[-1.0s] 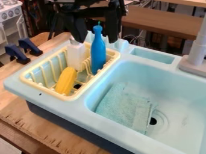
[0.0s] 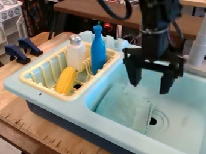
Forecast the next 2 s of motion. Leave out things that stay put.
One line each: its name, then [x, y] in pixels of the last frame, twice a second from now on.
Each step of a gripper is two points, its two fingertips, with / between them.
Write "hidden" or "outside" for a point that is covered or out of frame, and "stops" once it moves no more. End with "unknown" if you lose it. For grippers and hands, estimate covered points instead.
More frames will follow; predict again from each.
light teal towel: [124, 110] [124, 110] [124, 110] [123, 105] [122, 103]
black robot gripper: [135, 85]/[164, 93] [135, 114]/[162, 125] [128, 129]/[154, 141] [129, 117]/[154, 128] [130, 110]/[154, 120]

